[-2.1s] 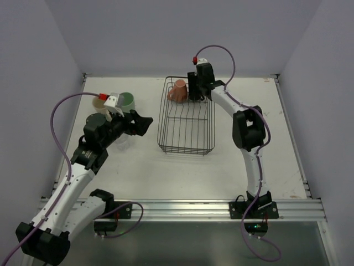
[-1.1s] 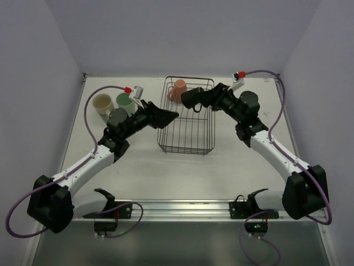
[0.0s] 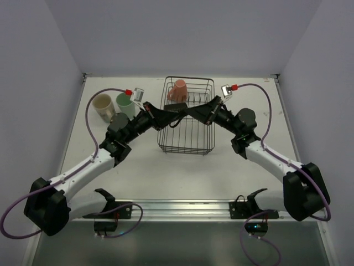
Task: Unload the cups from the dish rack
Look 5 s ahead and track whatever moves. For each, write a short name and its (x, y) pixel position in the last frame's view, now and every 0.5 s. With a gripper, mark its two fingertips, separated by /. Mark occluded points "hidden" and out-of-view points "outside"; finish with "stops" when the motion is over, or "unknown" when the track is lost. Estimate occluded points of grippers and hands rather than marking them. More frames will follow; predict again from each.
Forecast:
small dark mug: (175, 112) (146, 125) (137, 145) (135, 150) stops
robot's left gripper: (177, 112)/(178, 112) (149, 123)/(150, 123) (141, 148)/(142, 148) (141, 152)/(143, 152) (136, 146)/(148, 149) (137, 120)/(156, 124) (138, 122)/(157, 126) (140, 123)/(159, 128) (144, 121)/(162, 126) (158, 115)/(172, 118) (154, 112)/(169, 115)
robot's right gripper: (185, 109)/(187, 111) (187, 113)/(192, 113) (189, 116)/(199, 116) (185, 115)/(198, 113) (184, 112)/(199, 110) (176, 88)/(193, 86) (172, 84)/(189, 82) (175, 83)/(186, 82) (178, 83)/(188, 83) (187, 69)/(193, 71) (184, 92)/(199, 89)

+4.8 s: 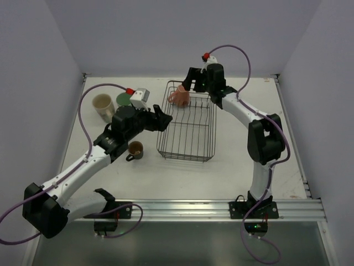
pink mug: (180, 96) (180, 96) (180, 96) (179, 95) (179, 91) (181, 88) (185, 76) (177, 116) (179, 124) (173, 132) (173, 133)
robot's left gripper: (157, 114)/(171, 117) (150, 110)/(165, 113) (147, 110)/(162, 113) (147, 111)/(162, 113) (147, 116)/(162, 119) (149, 116)/(164, 119) (153, 115)/(167, 118) (166, 110)/(176, 112) (168, 116)/(176, 116) (161, 117)/(170, 118) (160, 121)/(169, 122)
robot's right gripper: (183, 84)/(197, 84) (176, 92)/(192, 86) (177, 98)/(191, 91) (176, 96)/(190, 90) (177, 92)/(189, 89) (179, 88)/(192, 85) (183, 73)/(197, 73) (187, 90)/(191, 92) (189, 97)/(193, 99) (183, 125)/(197, 124) (176, 132)/(192, 129)

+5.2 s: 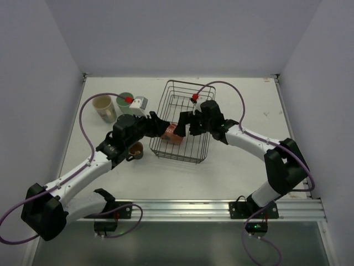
robot's left gripper: (160, 121)/(169, 123) (158, 123)/(167, 124) (161, 128)/(170, 130) (160, 122)/(169, 123) (159, 121)/(168, 123) (158, 122)/(167, 123) (158, 123)/(166, 125) (156, 123)/(165, 125) (160, 126)/(168, 127) stops
robot's right gripper: (174, 132)/(189, 129) (191, 113)/(191, 112) (188, 133)/(192, 131) (177, 139)/(191, 133) (175, 142)/(186, 132) (171, 144)/(181, 133) (171, 143)/(181, 131) (174, 143)/(182, 133) (176, 135)/(180, 130) (175, 134)/(186, 122) (177, 138)/(189, 129)

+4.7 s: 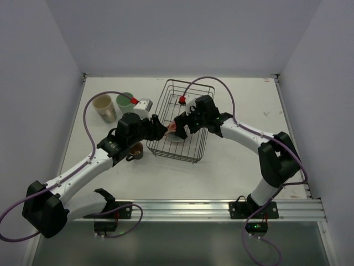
pink mug: (175, 131) (175, 131) (175, 131) (175, 131) (176, 131) (179, 127) (180, 119) (180, 114) stops
robot's left gripper: (158, 127)/(167, 128) (159, 127)/(167, 129) (157, 125)/(165, 127) (157, 133)/(164, 136) (156, 134)/(163, 138) (159, 135)/(166, 139) (167, 136)/(172, 138) (170, 131)/(176, 131) (174, 124)/(180, 125) (178, 121)/(183, 122) (181, 120)/(183, 120)
robot's right gripper: (176, 134)/(188, 123) (176, 139)/(189, 131) (172, 123)/(187, 126) (170, 123)/(186, 129) (169, 128)/(183, 134) (172, 127)/(186, 133) (173, 114)/(186, 120) (174, 108)/(185, 114) (173, 108)/(182, 114) stops

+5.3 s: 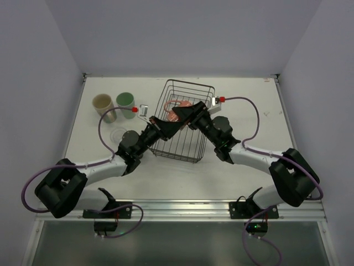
pink mug: (179, 113) (175, 117) (170, 114) (170, 119) (162, 142) (153, 169) (152, 174) (156, 174) stops
robot's left gripper: (182, 121)/(182, 121) (178, 127)/(178, 127) (173, 123)/(174, 123) (170, 123)/(171, 124) (159, 150)/(160, 151) (153, 173)/(154, 174) (156, 181)/(157, 182) (160, 183)/(161, 184) (158, 175)/(165, 183) (156, 154)/(173, 168) (130, 116)/(155, 125)
robot's right gripper: (173, 108)/(179, 114) (170, 113)/(176, 117) (180, 111)/(186, 115) (199, 111)/(207, 114) (203, 118)/(217, 120) (204, 123)/(218, 125) (204, 123)/(219, 124) (205, 124)/(219, 125) (205, 124)/(219, 125) (207, 123)/(221, 124) (234, 123)/(248, 118)

